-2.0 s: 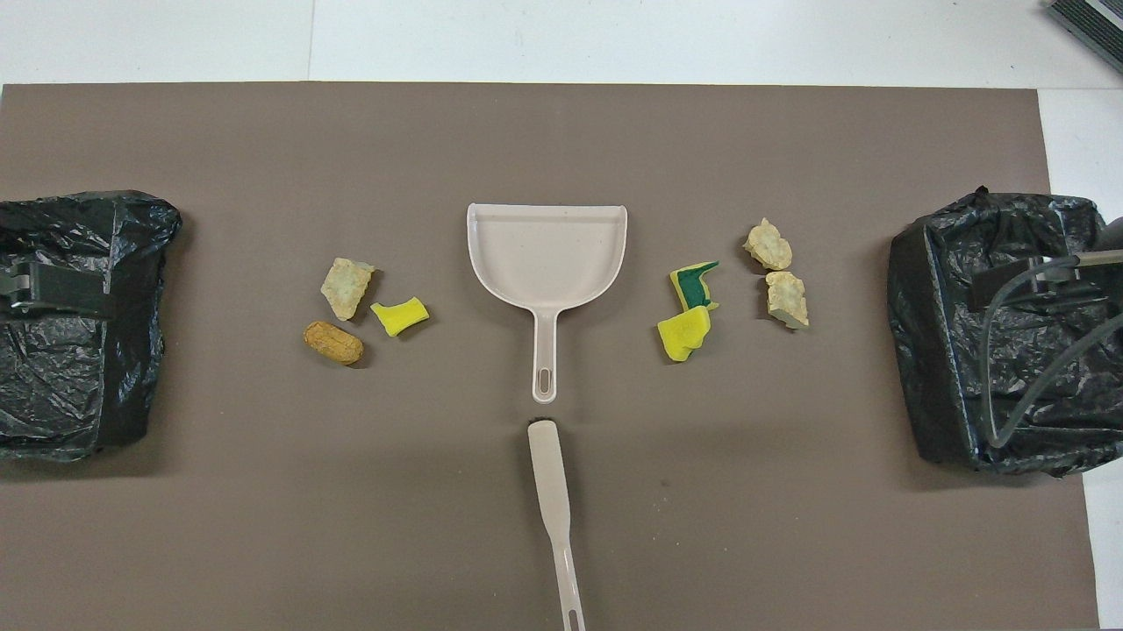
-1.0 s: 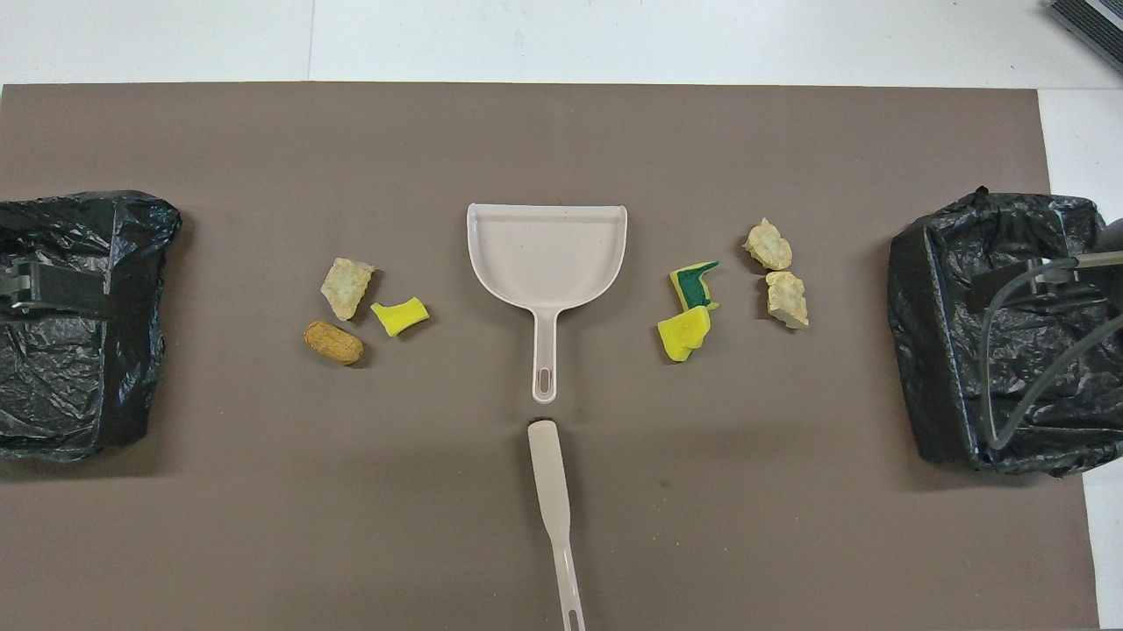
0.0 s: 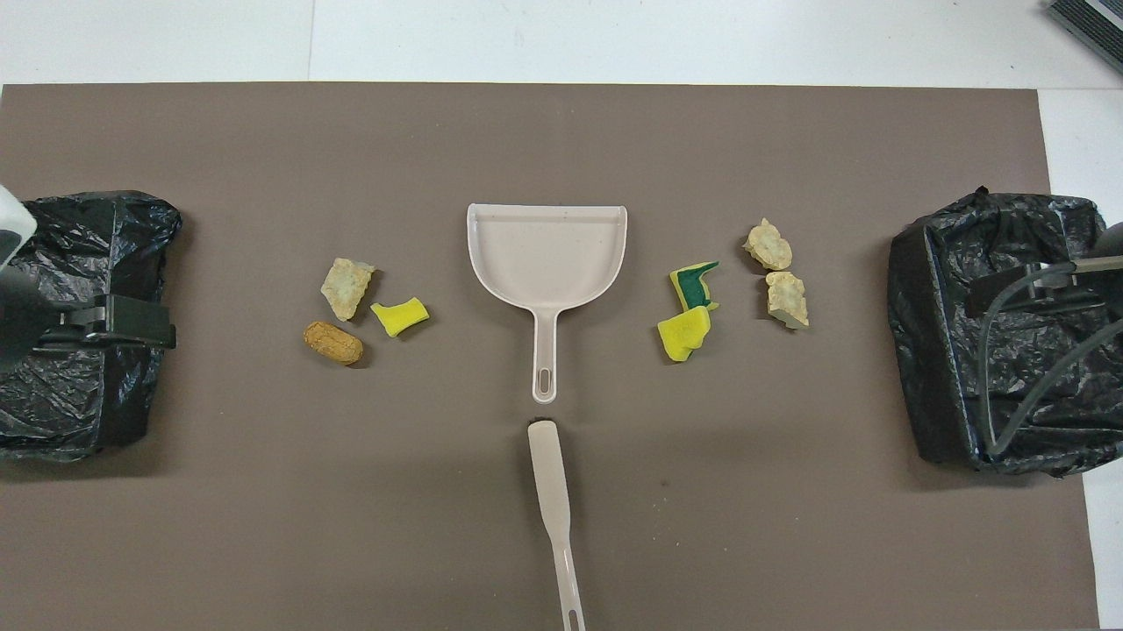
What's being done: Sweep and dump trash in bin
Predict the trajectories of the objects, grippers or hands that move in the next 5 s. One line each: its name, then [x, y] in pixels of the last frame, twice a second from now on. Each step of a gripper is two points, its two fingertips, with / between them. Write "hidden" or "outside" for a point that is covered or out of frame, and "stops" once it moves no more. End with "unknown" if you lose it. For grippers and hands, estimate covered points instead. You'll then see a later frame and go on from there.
beige hand brush: [556, 526] [556, 526] [556, 526] [556, 526] [556, 526] [556, 526] [557, 527] [556, 530] [525, 533] [471, 534] [401, 522]
robot's left gripper: [166, 334]/[63, 345] [220, 358]/[124, 366] [368, 445]/[280, 449] [495, 495]/[416, 500] [580, 548]/[510, 544] [600, 575]/[535, 569] [574, 580]/[554, 578] [566, 572]/[547, 572] [526, 592]/[506, 588] [460, 611]/[439, 605] [396, 604]/[374, 599]
robot's right gripper: [1070, 302]/[973, 307] [1073, 305]/[975, 310] [998, 314]/[906, 326] [839, 304]/[759, 310] [714, 289]/[641, 293] [645, 299]/[576, 306] [579, 308]/[514, 312] [570, 326]/[516, 328] [573, 351]/[540, 353] [570, 360]/[548, 362] [584, 363]/[562, 369]

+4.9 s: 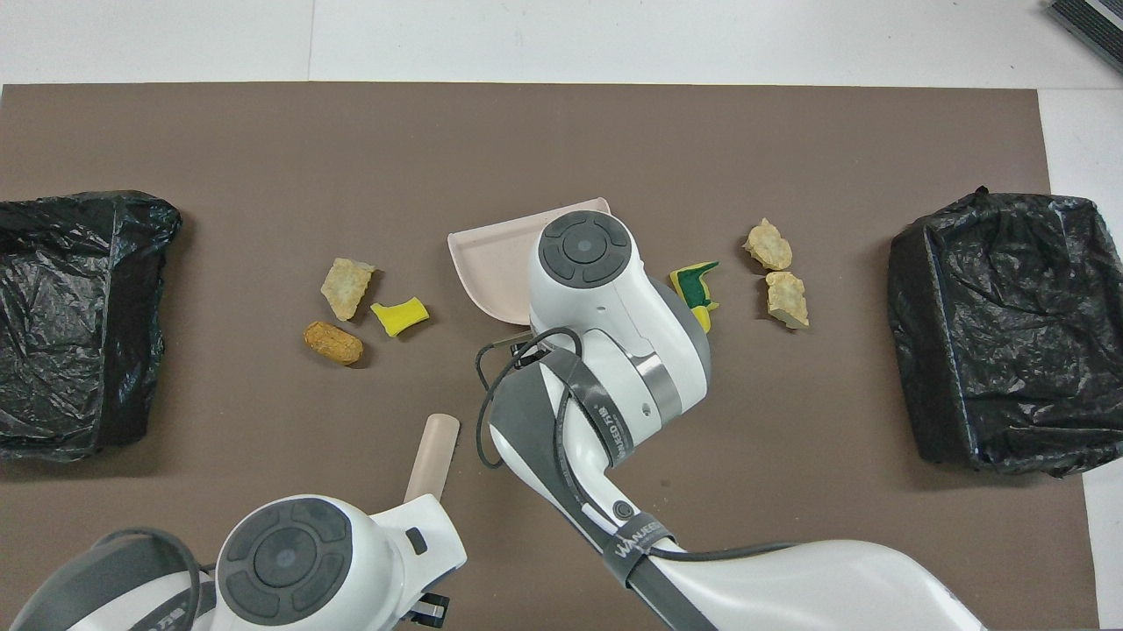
beige dustpan: [542, 294] [561, 294] [582, 325] [615, 345] [624, 355] [616, 356] [599, 357] stops
beige hand brush: [418, 529] [324, 488] [198, 367] [169, 310] [258, 335] [311, 348] [390, 359] [478, 384] [515, 382] [446, 422] [464, 470]
bread slice piece: [347, 286] [347, 286] [347, 286] [347, 286] [347, 286] [356, 287] [425, 289] [506, 310] [552, 310] stops
brown nugget: [333, 342] [333, 342] [333, 342] [333, 342] [333, 342] [358, 347] [422, 363] [501, 394] hidden [498, 403] [510, 402]
small yellow sponge piece: [400, 315] [400, 315] [400, 315] [400, 315] [400, 315] [400, 315] [459, 327] [530, 355] [558, 362] stops
robot's left gripper: [406, 604]/[384, 599] [332, 556]/[308, 554] [213, 432]/[188, 435] [191, 365]/[169, 370] [273, 386]/[252, 388] [326, 396]/[307, 398] [404, 407]/[385, 408] [491, 433]/[473, 433] [535, 434]/[516, 434] [471, 465]/[451, 471] [497, 519]/[478, 527]
robot's right gripper: [576, 363]/[555, 368] [650, 357]/[632, 372] [688, 347]/[679, 368] [709, 337]/[708, 359] [707, 340]/[707, 363] [702, 342]/[702, 364] [683, 349]/[682, 372] stops

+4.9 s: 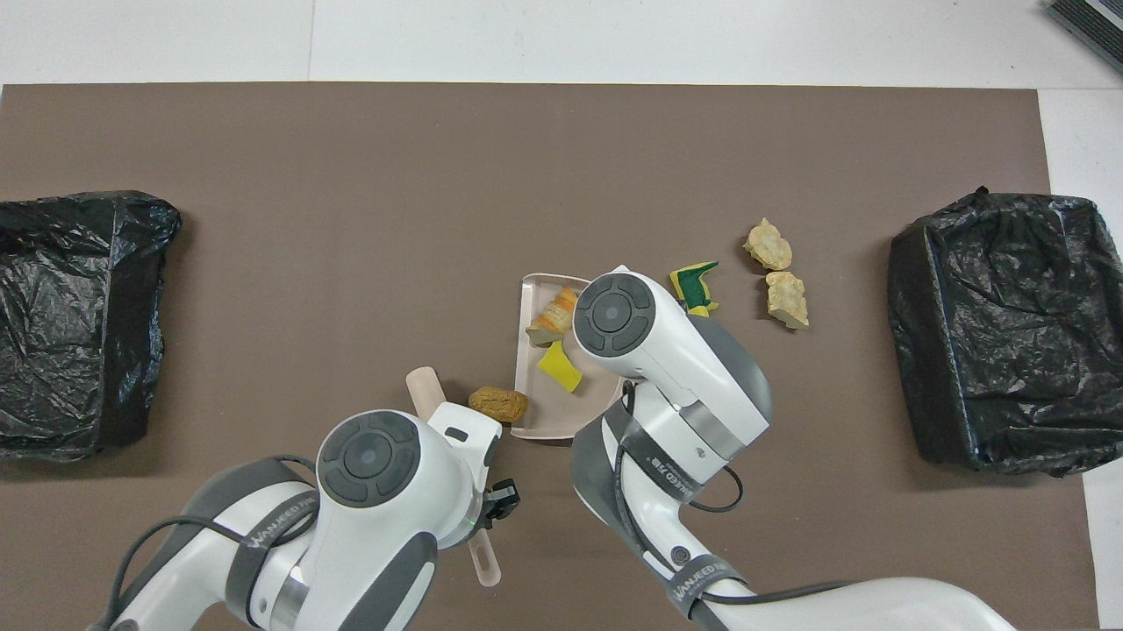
beige dustpan: [598, 358] [598, 358] [604, 352] [634, 347] [709, 341] [815, 335] [949, 327] [1052, 327] [1096, 330] [1105, 330] [1110, 330]
beige hand brush: [453, 473] [515, 458] [484, 426] [455, 421] [478, 459] [522, 475] [531, 475] stops
bread slice piece: [553, 315] [553, 315] [559, 310] [588, 305] [663, 296] [772, 287] [908, 279] [1015, 282] [1064, 286] [1015, 275] [951, 265]
brown nugget: [498, 403] [561, 398] [569, 396] [602, 394] [682, 392] [794, 389] [933, 383] [1041, 382] [1089, 383] [1057, 385] [1012, 408]
small yellow sponge piece: [560, 365] [565, 365] [574, 360] [606, 356] [685, 349] [797, 345] [935, 339] [1047, 340] [1101, 341] [1110, 336] [1116, 335]
robot's left gripper: [485, 518]/[466, 526] [535, 508]/[517, 511] [529, 499]/[510, 501] [455, 467]/[432, 470] [496, 511]/[474, 514] [540, 536]/[521, 536] [546, 529]/[527, 531] [556, 524]/[527, 527] [573, 510]/[507, 520] [530, 411]/[464, 433] [432, 388]/[361, 406]
robot's right gripper: [682, 354]/[681, 376] [682, 354]/[681, 376] [683, 351]/[682, 373] [716, 334]/[716, 356] [812, 326]/[814, 351] [948, 309]/[953, 335] [1108, 312]/[1113, 339] outside outside outside outside

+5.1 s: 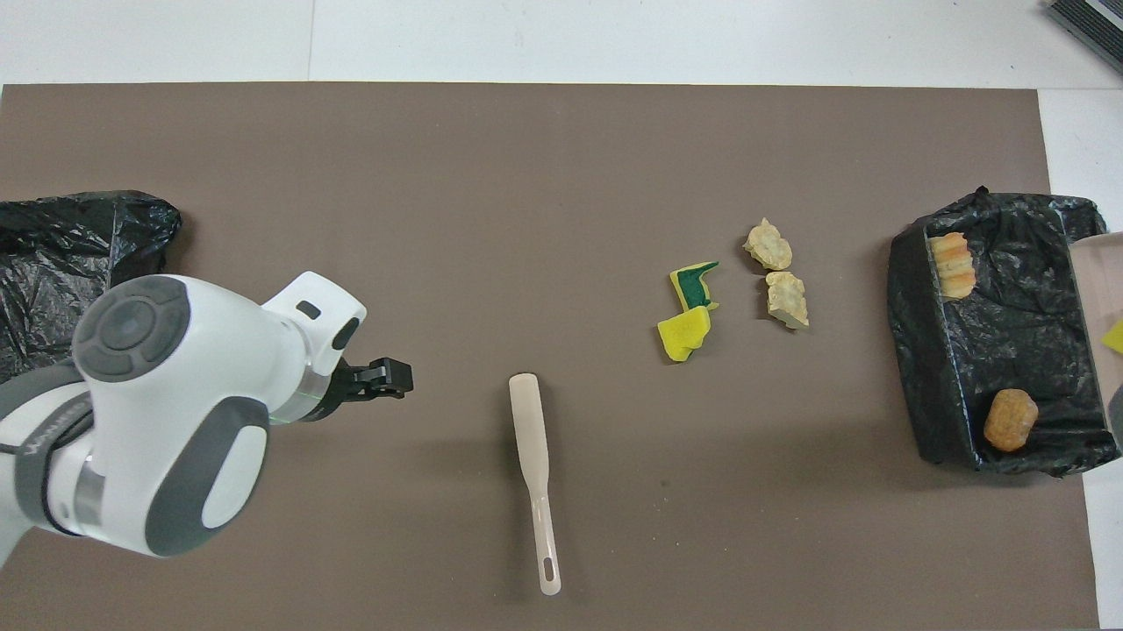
beige dustpan: [1112, 330] [1109, 317] [1109, 317] [1106, 311] [1074, 313] [1014, 308] [930, 288] [820, 278] [723, 281] [678, 280] [608, 279]
small yellow sponge piece: [1120, 337] [1109, 328] hidden hidden [1051, 342] hidden hidden hidden [1051, 337] stops
robot's left gripper: [400, 387]/[327, 403] [291, 373]/[214, 382] [201, 367]/[112, 367] [129, 340]/[23, 341] [125, 313]/[18, 313] [126, 298]/[21, 299] [139, 322]/[34, 321] [127, 325]/[22, 326] stops
robot's right gripper: outside outside outside outside outside outside [1062, 350]/[1045, 372] [914, 379]/[889, 391] [750, 388]/[724, 393] [639, 381]/[614, 382] [582, 368]/[559, 368]

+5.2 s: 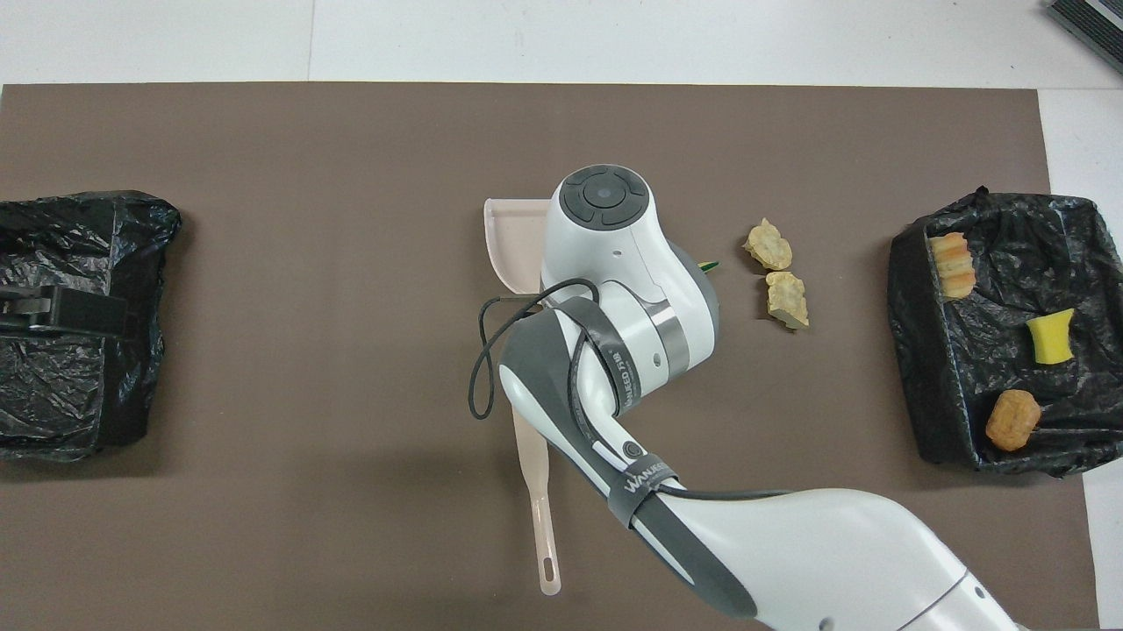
beige hand brush: [535, 480] [535, 480] [535, 480] [535, 480] [535, 480] [535, 480] [535, 480] [537, 483] [545, 492] [585, 495] [658, 470]
robot's left gripper: [127, 325]/[22, 326] [127, 325]/[22, 326] [127, 325]/[22, 326] [127, 325]/[22, 326] [127, 325]/[22, 326] [127, 325]/[22, 326] [127, 325]/[22, 326] [127, 325]/[22, 326] [129, 325]/[24, 326] [159, 288]/[58, 286] [325, 265]/[242, 254]
robot's right gripper: [580, 355]/[557, 355] [571, 338]/[549, 337] [588, 325]/[526, 324] [612, 338]/[540, 338] [643, 395]/[567, 398] [617, 462]/[547, 472] [570, 511]/[510, 523] [556, 518]/[527, 525] [566, 532]/[548, 535] [629, 540]/[609, 539] [709, 485]/[688, 482]

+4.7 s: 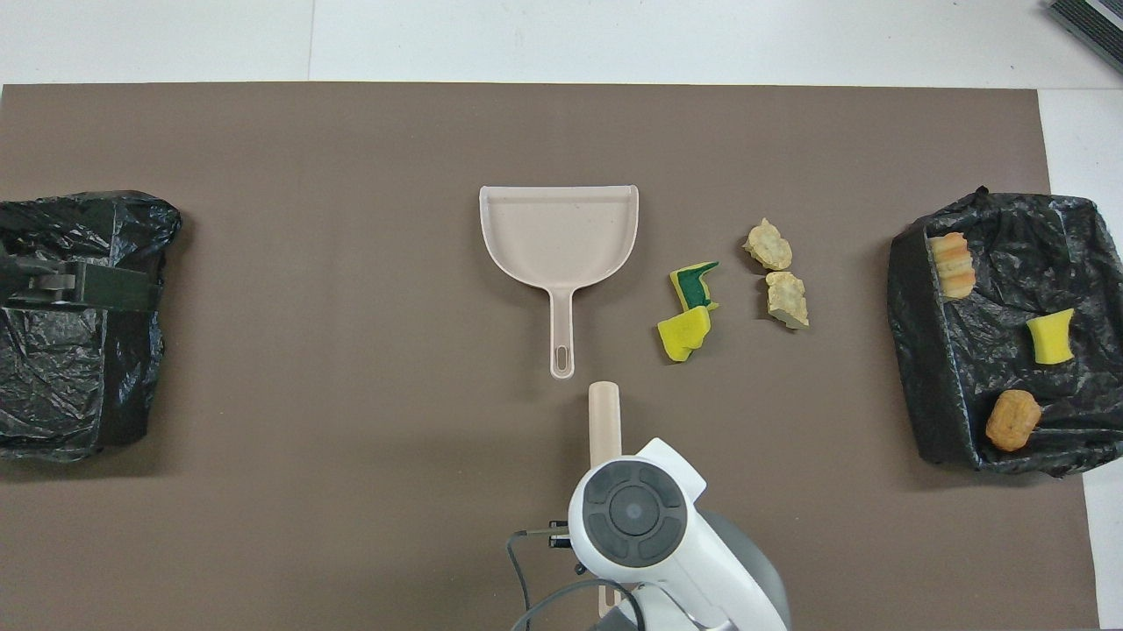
beige dustpan: [560, 266] [560, 266] [560, 266] [560, 266] [560, 266] [560, 265] [533, 223] [488, 243] [479, 282] [475, 304] [475, 319]
beige hand brush: [607, 496] [690, 454] [787, 372] [864, 305] [853, 295] [849, 296] [831, 303] [780, 319] [736, 335] [698, 347] [681, 353]
green and yellow sponge piece: [693, 284] [693, 284] [693, 284] [693, 284] [693, 284] [693, 284] [693, 284] [688, 284] [660, 285] [629, 289] [612, 296]
yellow sponge piece: [683, 333] [683, 333] [683, 333] [683, 333] [683, 333] [683, 333] [683, 333] [681, 333] [662, 334] [629, 340] [612, 345]
pale dumpling: [767, 245] [767, 245] [767, 245] [767, 245] [767, 245] [767, 245] [765, 245] [732, 252] [701, 261] [668, 270] [651, 275]
pale dumpling: [788, 300] [788, 300] [788, 300] [788, 300] [788, 300] [788, 300] [786, 300] [746, 313] [704, 321] [668, 330] [651, 336]
robot's left gripper: [210, 273]/[116, 268] [403, 267]/[325, 258] [559, 301]/[488, 296] [586, 327]/[521, 318] [589, 334]/[536, 326] [554, 328]/[532, 325] [466, 286]/[444, 275] [391, 309]/[377, 289] [382, 323]/[375, 300] [382, 348]/[375, 326] [387, 362]/[380, 341]
robot's right gripper: [661, 527]/[641, 525] [737, 463]/[716, 460] [827, 388]/[806, 390] [886, 333]/[868, 340] [872, 323]/[854, 329] [868, 326]/[851, 333] [840, 336]/[823, 341] [789, 354]/[772, 357] [750, 368]/[732, 369] [703, 385]/[685, 385] [683, 394]/[666, 393]

